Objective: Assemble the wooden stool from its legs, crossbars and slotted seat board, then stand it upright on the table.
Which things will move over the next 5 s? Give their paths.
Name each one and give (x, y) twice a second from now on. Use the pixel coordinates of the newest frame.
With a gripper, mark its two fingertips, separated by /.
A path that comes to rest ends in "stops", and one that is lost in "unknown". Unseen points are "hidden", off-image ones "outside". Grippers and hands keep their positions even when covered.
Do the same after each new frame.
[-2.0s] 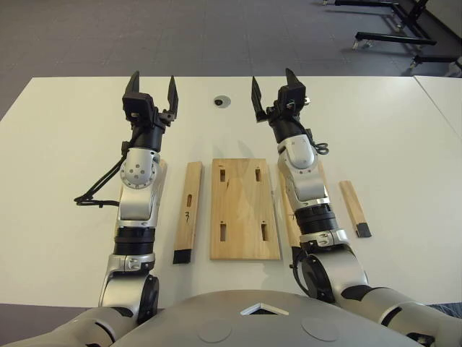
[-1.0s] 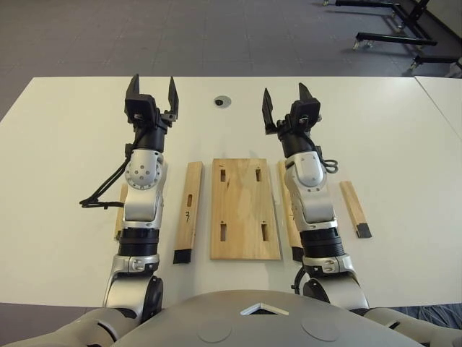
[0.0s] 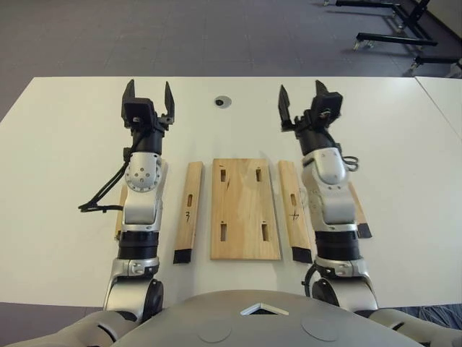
short wooden crossbar: (355, 209) (355, 209) (354, 209) (356, 209) (340, 180) (286, 106) (250, 75) (231, 93) (227, 104) (228, 104) (216, 100)
left gripper: (133, 79)/(167, 81) (112, 97)/(148, 96) (107, 108)/(144, 106) (120, 106)/(156, 105) (134, 94)/(169, 95) (169, 72)/(199, 75) (203, 71)/(228, 76) (219, 72)/(238, 74) (220, 76)/(235, 75) (219, 83)/(232, 82) (206, 80)/(218, 77)
right gripper: (282, 85)/(317, 80) (315, 145)/(347, 140) (334, 191)/(361, 185) (340, 204)/(360, 199) (330, 174)/(344, 172) (277, 106)/(292, 102) (243, 81)/(257, 72) (223, 99)/(236, 88) (217, 108)/(230, 97) (218, 107)/(231, 97) (222, 109)/(239, 94)

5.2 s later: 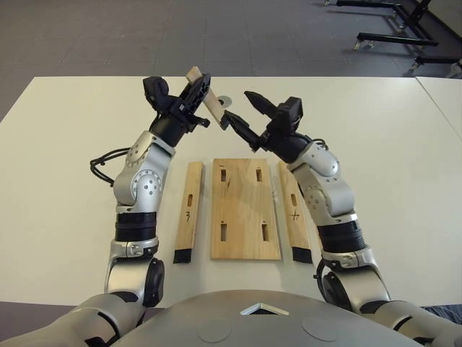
short wooden crossbar: (209, 98) (171, 109) (139, 126) (131, 160) (134, 174) (135, 177) (136, 179) (137, 180) stops
left gripper: (198, 77)/(209, 74) (160, 89)/(172, 86) (127, 108)/(140, 103) (118, 144)/(130, 139) (121, 158)/(133, 153) (122, 162)/(134, 157) (122, 166)/(135, 160) (117, 151)/(135, 149) (84, 91)/(109, 90) (106, 78)/(131, 80) (128, 112)/(149, 117)
right gripper: (224, 111)/(245, 92) (269, 81)/(297, 71) (304, 62)/(339, 58) (302, 77)/(336, 72) (303, 76)/(337, 72) (307, 73)/(340, 70) (310, 69)/(343, 69) (308, 68)/(341, 68) (302, 76)/(334, 76) (302, 79)/(332, 79) (302, 77)/(333, 75)

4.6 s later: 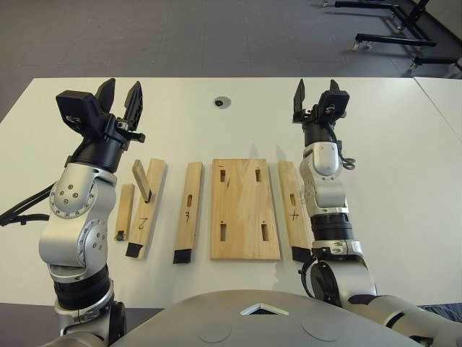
short wooden crossbar: (142, 181) (140, 182) (140, 181) (142, 180) (143, 180) (143, 180) (136, 180) (141, 178) (146, 176) (153, 175) (142, 150)
wooden leg marked 2: (146, 208) (146, 208) (146, 207) (147, 206) (147, 206) (147, 206) (147, 206) (150, 203) (152, 200) (157, 196) (150, 173)
left gripper: (113, 78)/(139, 81) (124, 108)/(146, 113) (108, 87)/(132, 89) (100, 119)/(124, 120) (97, 187)/(121, 187) (131, 202)/(157, 211) (136, 216)/(163, 221) (137, 213)/(162, 218) (138, 209)/(161, 214) (140, 207)/(161, 212) (134, 186)/(154, 189)
right gripper: (302, 79)/(332, 80) (302, 77)/(333, 76) (305, 78)/(336, 78) (308, 85)/(339, 86) (311, 95)/(342, 97) (312, 103)/(343, 104) (302, 101)/(334, 100) (304, 99)/(335, 99) (306, 97)/(336, 99) (312, 96)/(341, 101) (315, 93)/(343, 100)

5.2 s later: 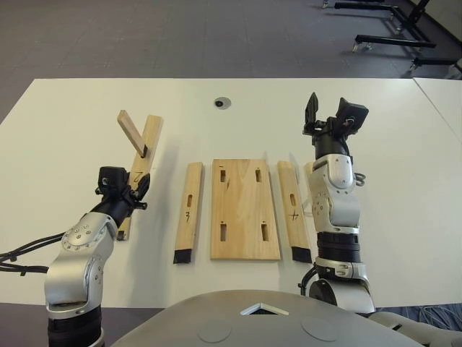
short wooden crossbar: (132, 134) (110, 66) (145, 85) (161, 102) (159, 117) (163, 125) (167, 131) (173, 136) (180, 129) (190, 129) (239, 122)
wooden leg marked 2: (143, 158) (168, 85) (208, 110) (223, 124) (223, 128) (225, 136) (226, 144) (230, 151) (238, 150) (246, 136) (287, 126)
left gripper: (129, 173)/(149, 173) (153, 119)/(171, 119) (184, 143)/(196, 151) (198, 155)/(210, 166) (202, 160)/(213, 173) (203, 166)/(214, 180) (204, 171)/(214, 185) (206, 176)/(217, 190) (209, 173)/(219, 188) (204, 172)/(214, 189) (192, 168)/(204, 181)
right gripper: (313, 92)/(341, 98) (279, 67)/(294, 69) (260, 76)/(264, 84) (252, 84)/(245, 95) (247, 91)/(240, 99) (255, 95)/(243, 104) (238, 97)/(225, 94) (240, 95)/(223, 88) (249, 94)/(239, 88) (245, 113)/(245, 92) (280, 112)/(284, 91)

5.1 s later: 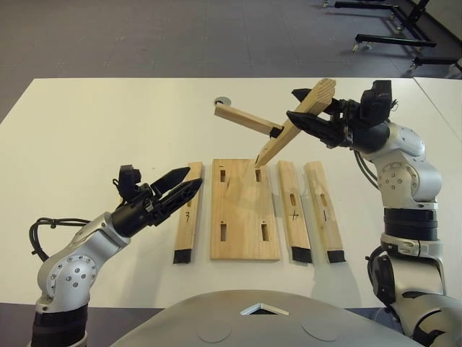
short wooden crossbar: (248, 121) (245, 138) (245, 149) (244, 144) (244, 137) stops
wooden leg marked 2: (295, 124) (290, 136) (290, 146) (288, 144) (284, 136) (282, 132) stops
wooden leg marked 1: (324, 212) (324, 212) (324, 212) (324, 212) (324, 212) (324, 212) (324, 212) (324, 212) (324, 212) (326, 211) (337, 175)
left gripper: (190, 168)/(202, 179) (186, 148)/(202, 160) (176, 149)/(191, 159) (177, 150)/(191, 161) (185, 152)/(199, 163) (185, 154)/(203, 163) (180, 156)/(202, 162) (161, 181)/(185, 181) (154, 191)/(178, 187) (154, 196)/(178, 192) (152, 183)/(175, 181)
right gripper: (287, 112)/(292, 91) (280, 133)/(282, 110) (282, 144)/(281, 122) (278, 144)/(279, 123) (288, 128)/(292, 99) (317, 118)/(324, 86) (353, 130)/(359, 99) (310, 168)/(336, 155) (317, 200)/(356, 191) (312, 216)/(342, 205) (324, 176)/(347, 169)

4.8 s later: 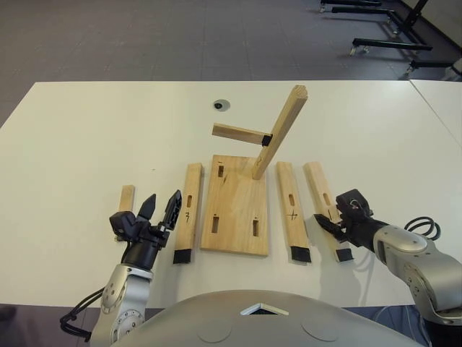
wooden leg marked 1: (328, 211) (352, 120) (375, 29) (254, 51) (167, 121) (181, 130) (181, 136) (155, 131) (152, 131) (168, 134) (178, 134)
left gripper: (155, 194)/(179, 189) (146, 168)/(170, 168) (137, 142)/(160, 146) (165, 107)/(175, 137) (198, 114)/(209, 145) (193, 112)/(199, 132) (188, 119)/(195, 135) (160, 114)/(171, 130) (156, 116)/(168, 133) (173, 120)/(183, 139) (185, 120)/(193, 142)
right gripper: (314, 215)/(337, 205) (340, 118)/(362, 116) (366, 22)/(386, 26) (253, 81)/(266, 31) (208, 166)/(212, 132) (212, 168)/(215, 137) (221, 181)/(219, 148) (261, 159)/(258, 105) (292, 105)/(297, 47) (291, 83)/(302, 32) (284, 84)/(293, 35)

